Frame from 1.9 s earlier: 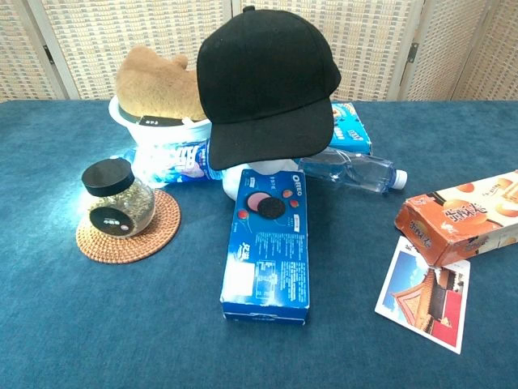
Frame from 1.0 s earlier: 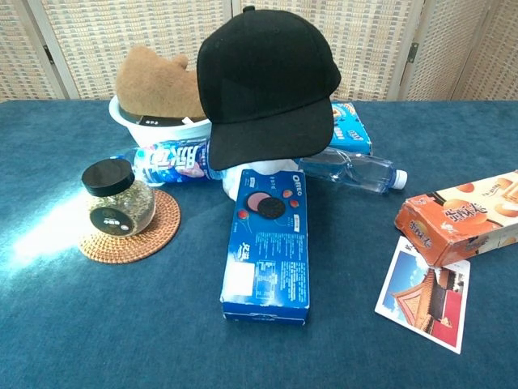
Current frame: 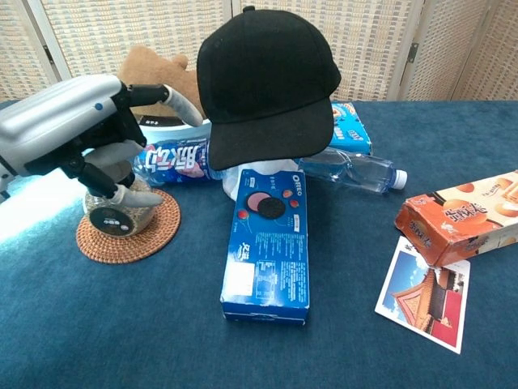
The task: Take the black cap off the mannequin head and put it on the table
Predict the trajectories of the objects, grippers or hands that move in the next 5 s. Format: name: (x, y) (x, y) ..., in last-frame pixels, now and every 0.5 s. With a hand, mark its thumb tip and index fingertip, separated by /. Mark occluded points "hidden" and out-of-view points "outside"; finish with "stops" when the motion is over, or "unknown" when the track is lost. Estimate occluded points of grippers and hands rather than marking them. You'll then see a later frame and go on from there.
black baseball cap: (269, 88) (269, 88) (269, 88) (269, 88) (271, 82) (270, 69) (270, 67) (271, 58) (273, 47) (265, 41) (241, 30)
five-fingered robot hand: (161, 199)/(199, 123) (188, 195)/(216, 128) (204, 186)/(222, 129) (217, 180)/(229, 127) (225, 169)/(229, 123) (225, 140)/(220, 113) (211, 112)/(207, 95) (209, 88)/(201, 79) (221, 50)/(206, 39) outside outside

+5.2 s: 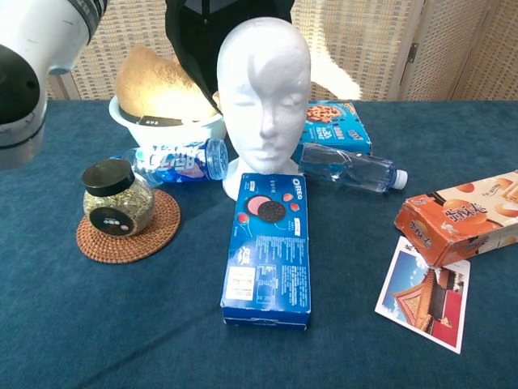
black baseball cap: (229, 24) (189, 6) (123, 1) (62, 12) (33, 45) (34, 83) (39, 117) (38, 138) (36, 150) (33, 162) (34, 179)
five-fingered robot hand: outside outside outside outside outside outside (4, 61)/(0, 51) outside outside outside (0, 199)/(7, 171)

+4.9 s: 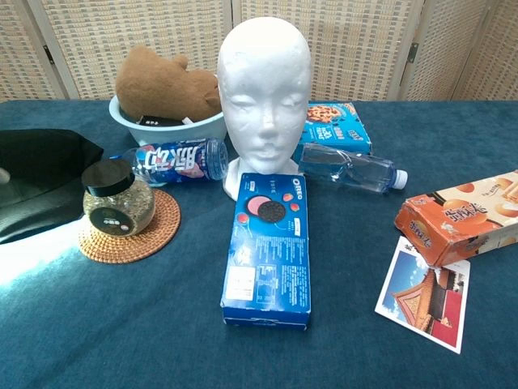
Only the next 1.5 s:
five-fingered robot hand: (0, 199)/(8, 177) (0, 199)/(3, 146) outside outside

